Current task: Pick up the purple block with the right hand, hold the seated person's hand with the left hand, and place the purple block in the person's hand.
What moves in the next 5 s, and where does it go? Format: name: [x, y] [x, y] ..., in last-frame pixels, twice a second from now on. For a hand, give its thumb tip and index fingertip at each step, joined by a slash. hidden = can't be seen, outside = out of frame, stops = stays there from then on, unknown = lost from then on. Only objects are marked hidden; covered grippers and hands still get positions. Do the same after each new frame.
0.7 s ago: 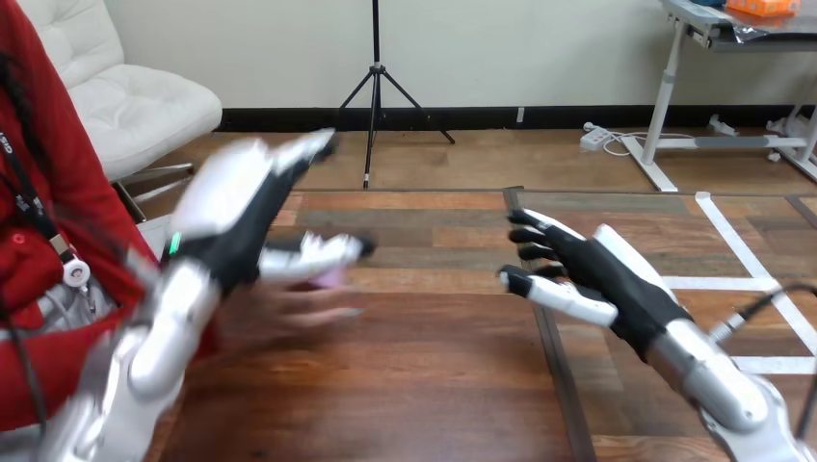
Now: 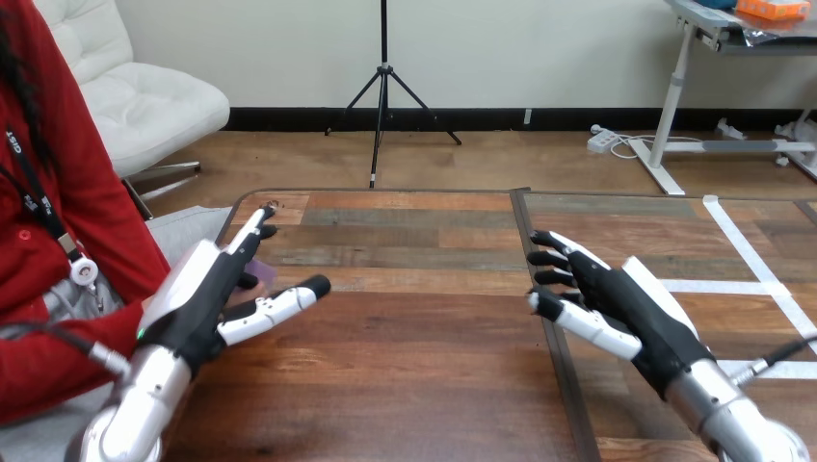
purple block: [248, 282] hidden hidden hidden hidden hidden [281, 325] [320, 322] [375, 311] [430, 300] [480, 291]
left robot hand: [325, 283]/[273, 209] [310, 271]/[292, 223] [300, 263]/[306, 236] [296, 261]/[312, 250] [292, 257]/[309, 251] [291, 253]/[308, 246] [295, 258]/[310, 250] [294, 262]/[309, 254] [296, 259]/[311, 252] stops
right robot hand: [534, 299]/[531, 236] [591, 294]/[558, 242] [637, 291]/[575, 250] [666, 291]/[577, 262] [689, 293]/[587, 269] [703, 295]/[597, 272] [701, 295]/[596, 272] [701, 295]/[595, 273] stops
person's hand: [232, 274]/[266, 288] [223, 286]/[257, 302] [218, 295]/[252, 311] [221, 298]/[254, 314] [227, 302]/[261, 318] [236, 305]/[273, 319] [262, 313]/[295, 332] [296, 309]/[337, 328] [351, 299]/[394, 318] [406, 290]/[451, 309] [456, 281]/[502, 299]

